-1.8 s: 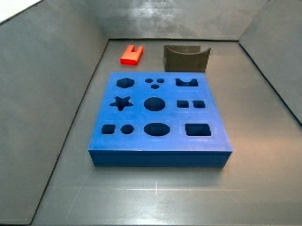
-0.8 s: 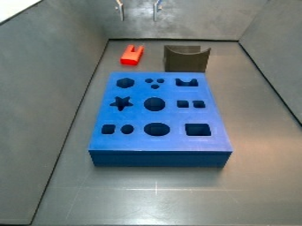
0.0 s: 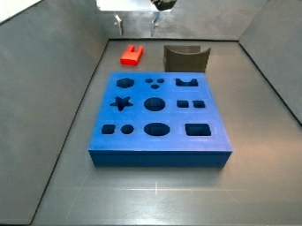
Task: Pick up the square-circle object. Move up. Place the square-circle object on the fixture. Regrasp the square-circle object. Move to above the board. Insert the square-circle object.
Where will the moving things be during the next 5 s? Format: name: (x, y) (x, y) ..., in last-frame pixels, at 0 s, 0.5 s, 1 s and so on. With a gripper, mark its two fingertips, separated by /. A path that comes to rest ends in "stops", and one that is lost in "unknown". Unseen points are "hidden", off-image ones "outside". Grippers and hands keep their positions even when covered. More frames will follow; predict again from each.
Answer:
red square-circle peg: (132, 55) (132, 55) (132, 55) (132, 55) (131, 55) (130, 56) (129, 56) (128, 50) (127, 36) (127, 21) (126, 6)
gripper: (152, 36)/(125, 35) (151, 43)/(125, 42) (147, 51)/(122, 50) (145, 59)/(120, 57) (144, 61)/(120, 60) (136, 61)/(125, 60) (135, 61)/(124, 61) (135, 56)/(124, 55) (135, 42)/(123, 41) (134, 25)/(122, 24) (133, 2)/(120, 2)

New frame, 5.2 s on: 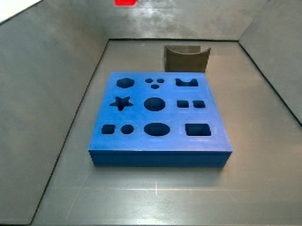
red square-circle peg: (126, 0) (141, 0) (155, 1) (169, 1) (180, 4) (183, 9) (187, 14) (187, 37) (186, 53) stops
gripper: (137, 2)/(123, 2) (151, 2)/(136, 3) (166, 3)/(151, 4) (179, 5)/(164, 6) (193, 6)/(178, 7) (200, 6)/(186, 7) (198, 14)/(184, 15) (195, 42)/(182, 42) (195, 54)/(182, 53) (204, 51)/(176, 50) (209, 29)/(178, 28)

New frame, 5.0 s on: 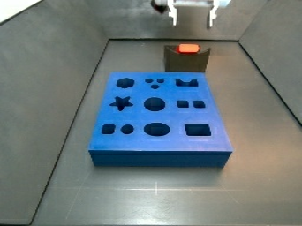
gripper: (209, 29)/(178, 28) (214, 12)/(181, 10) (217, 2)/outside (215, 3)/outside (214, 1)/outside outside outside outside (206, 7)/(174, 5) (201, 29)/(172, 29) (199, 46)/(172, 46)

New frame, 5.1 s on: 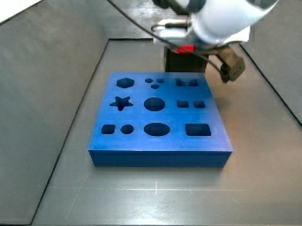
red square-circle peg: (184, 52) (185, 46) (187, 25) (188, 8) hidden hidden hidden hidden hidden hidden (148, 0)
gripper: (199, 49)/(172, 49) (192, 45)/(180, 45) (194, 25)/(180, 26) (195, 2)/(180, 3) outside outside outside outside outside outside outside

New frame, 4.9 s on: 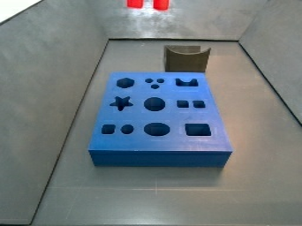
red square-circle peg: (148, 0) (149, 2) (147, 8) (135, 20) (123, 36) (112, 53) (108, 70) (106, 83) (104, 90) (108, 95) (113, 100)
gripper: outside outside outside (151, 12)/(124, 10) (139, 32)/(113, 31) (128, 49)/(102, 49) (123, 67)/(97, 67) (121, 80)/(96, 81) (120, 85)/(95, 87) (125, 89)/(100, 91) (128, 94)/(104, 95)

